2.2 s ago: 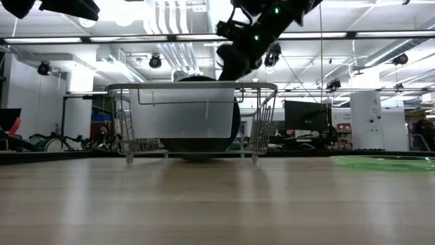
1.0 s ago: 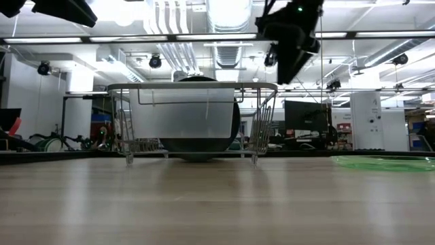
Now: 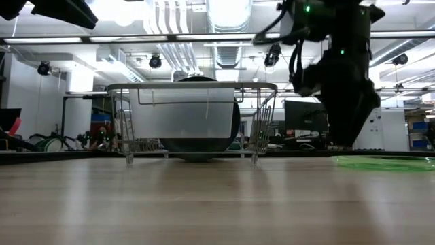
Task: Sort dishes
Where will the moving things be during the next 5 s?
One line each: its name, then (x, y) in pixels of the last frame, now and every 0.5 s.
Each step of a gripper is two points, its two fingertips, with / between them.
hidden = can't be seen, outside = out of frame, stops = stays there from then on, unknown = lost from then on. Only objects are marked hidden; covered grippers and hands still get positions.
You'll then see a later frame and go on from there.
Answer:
translucent green plate: (386, 163) (382, 163) (331, 165) (281, 167) stops
robot's right gripper: (340, 146)/(347, 147) (344, 171)/(348, 167) (278, 131)/(279, 134) (287, 123)/(292, 124) (288, 145)/(293, 146) (287, 150)/(292, 151) (295, 118)/(299, 121) (325, 152)/(332, 153) (304, 156)/(312, 159) (301, 155)/(310, 158) (313, 153)/(322, 153)

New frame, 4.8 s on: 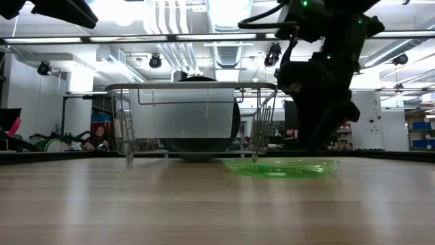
translucent green plate: (281, 167) (279, 167) (278, 167) (285, 166) (300, 120) (261, 0) (210, 31) (169, 61) (166, 86) (165, 96) (167, 102)
robot's left gripper: (98, 23)/(96, 28) (98, 23)/(96, 27) (98, 23)/(96, 27) (98, 23)/(96, 27) (98, 22)/(96, 27) (103, 13)/(102, 18) outside outside stops
robot's right gripper: (301, 148)/(310, 152) (308, 161)/(317, 162) (306, 173)/(313, 173) (306, 164)/(306, 164) (311, 105)/(311, 105) outside outside (171, 38)/(171, 38) (159, 60)/(159, 60) (159, 62)/(159, 62) (160, 64)/(158, 61)

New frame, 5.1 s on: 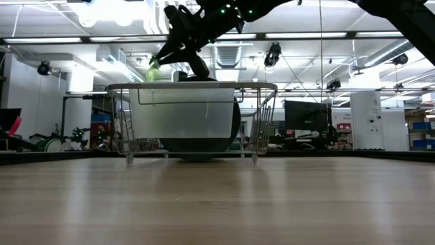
translucent green plate: (167, 103) (185, 120) stops
robot's left gripper: outside/(93, 1) outside/(93, 1) outside outside outside outside (89, 8)/(86, 7) (94, 26)/(96, 26) (92, 53)/(96, 54) (87, 67)/(91, 69) (87, 83)/(91, 85)
robot's right gripper: (160, 65)/(158, 60) (169, 65)/(165, 56) (211, 20)/(210, 20) outside outside outside outside (359, 22)/(358, 22) (352, 49)/(352, 49) (345, 56)/(345, 56) (345, 56)/(345, 56)

